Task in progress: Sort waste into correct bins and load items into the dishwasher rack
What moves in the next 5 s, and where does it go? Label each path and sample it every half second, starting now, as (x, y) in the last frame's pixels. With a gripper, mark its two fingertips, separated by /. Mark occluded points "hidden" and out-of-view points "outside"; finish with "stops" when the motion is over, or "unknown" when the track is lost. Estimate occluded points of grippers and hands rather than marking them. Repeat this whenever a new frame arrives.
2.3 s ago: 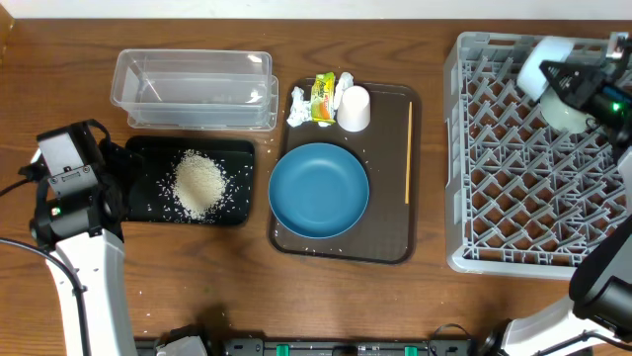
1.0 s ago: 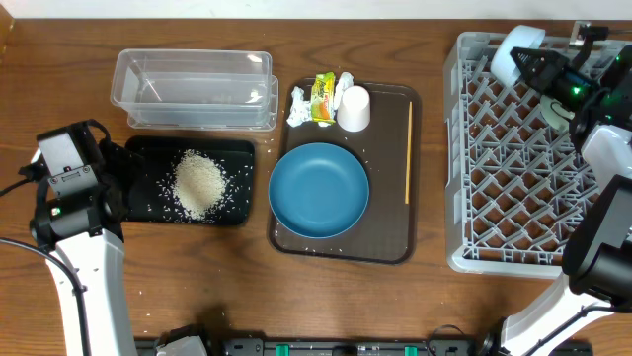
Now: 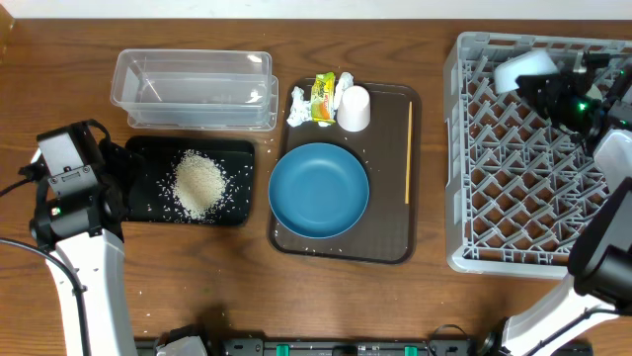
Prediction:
light blue bowl: (525, 72) (518, 89) (518, 89) (518, 89) (517, 97) (518, 100) hidden (518, 100) stops
wooden chopstick: (409, 152) (409, 152) (409, 152) (409, 152) (409, 152) (409, 152) (409, 152) (409, 152) (409, 152) (409, 152) (450, 115)
right gripper: (516, 80)/(520, 72) (548, 79)/(548, 67) (513, 87)/(522, 67) (513, 77)/(519, 61) (509, 94)/(514, 68) (515, 85)/(521, 56) (427, 99)/(425, 70) (389, 134)/(413, 128) (390, 148)/(417, 148) (395, 156)/(417, 156) (440, 123)/(455, 123)

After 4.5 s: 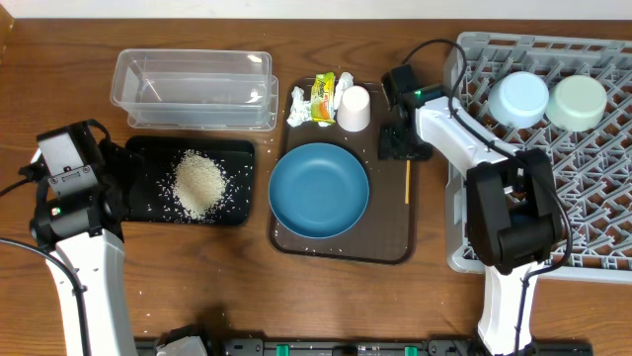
wooden chopstick: (409, 152) (450, 115) (491, 78) hidden hidden hidden hidden hidden hidden hidden hidden
pale pink cup: (354, 109) (354, 109) (354, 109) (354, 109) (354, 109) (354, 109) (354, 109) (354, 110) (427, 118) (519, 129) (612, 140)
right gripper: (395, 156)/(417, 156) (440, 123)/(455, 123) (485, 91)/(493, 91) (481, 94)/(492, 93) (436, 89)/(440, 73) (351, 101)/(352, 74) (337, 117)/(358, 98) (341, 124)/(366, 107) outside outside outside

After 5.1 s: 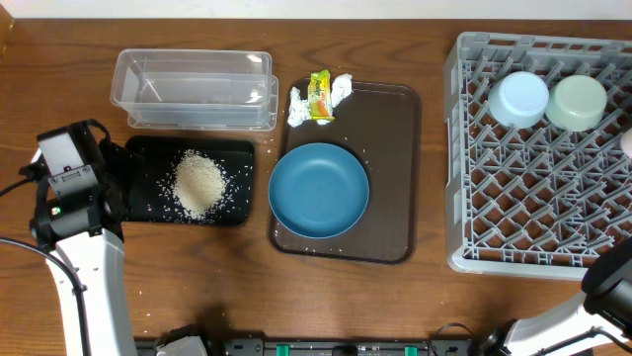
dark blue plate: (319, 190) (319, 190) (319, 190) (319, 190) (319, 190) (319, 190) (328, 174) (469, 138) (503, 134) (502, 137) (507, 134)
right gripper: outside outside (470, 89)/(473, 62) (311, 188)/(295, 171) (289, 237)/(270, 224) (288, 234)/(275, 224) (296, 216)/(285, 207) (425, 158)/(419, 146) (476, 142)/(476, 132) (502, 139)/(506, 133) (507, 136)/(511, 130)

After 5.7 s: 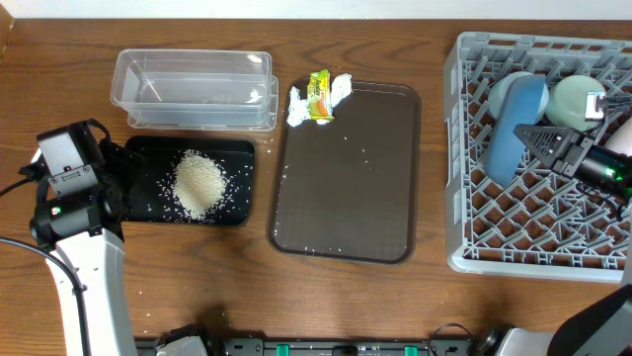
dark blue plate: (515, 131) (515, 134) (528, 150) (545, 183) stops
left gripper: (134, 170)/(144, 158) (134, 170)/(144, 158) (134, 170)/(144, 158) (134, 170)/(144, 158) (134, 170)/(144, 158) (134, 170)/(144, 158) (134, 170)/(144, 158) (134, 170)/(144, 158) (135, 170)/(145, 158) (153, 162)/(162, 150) (239, 117)/(249, 100)
right gripper: (513, 131)/(517, 125) (515, 140)/(519, 133) (529, 160)/(533, 153) (555, 190)/(554, 179) (545, 187)/(540, 167) (442, 141)/(433, 118) (379, 104)/(370, 82) (395, 77)/(396, 52) (520, 62)/(534, 39) (537, 67)/(555, 39) (536, 67)/(555, 39)

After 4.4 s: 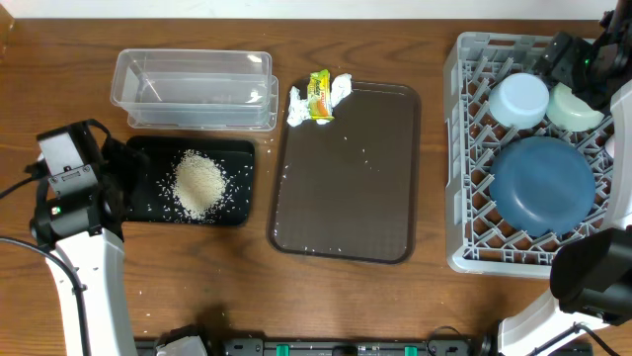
yellow snack wrapper: (320, 95) (320, 95) hidden hidden hidden (320, 95) (320, 95) hidden (320, 85) (296, 57) hidden
left gripper: (140, 169)/(149, 157) (235, 117)/(244, 100) (265, 120)/(285, 98) (296, 122)/(326, 96) (311, 121)/(339, 96) (314, 114)/(330, 99) (316, 112)/(328, 100) (318, 110)/(326, 101) (313, 105)/(321, 96) (288, 84)/(294, 75) (222, 96)/(225, 85)

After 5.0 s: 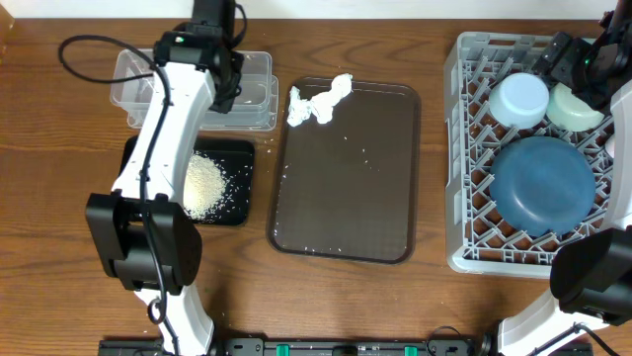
long crumpled white napkin: (331, 99) (331, 99) (331, 99) (331, 99) (331, 99) (331, 100) (331, 101) (325, 91) (268, 78) (227, 98) (224, 98)
left gripper: (222, 96)/(225, 85) (220, 97)/(223, 86) (219, 106)/(225, 79) (293, 98)/(311, 78) (322, 97)/(346, 84) (321, 101)/(346, 94) (321, 105)/(346, 105) (323, 90)/(339, 91) (266, 73)/(278, 70) (216, 79)/(240, 67) (260, 83)/(284, 77)

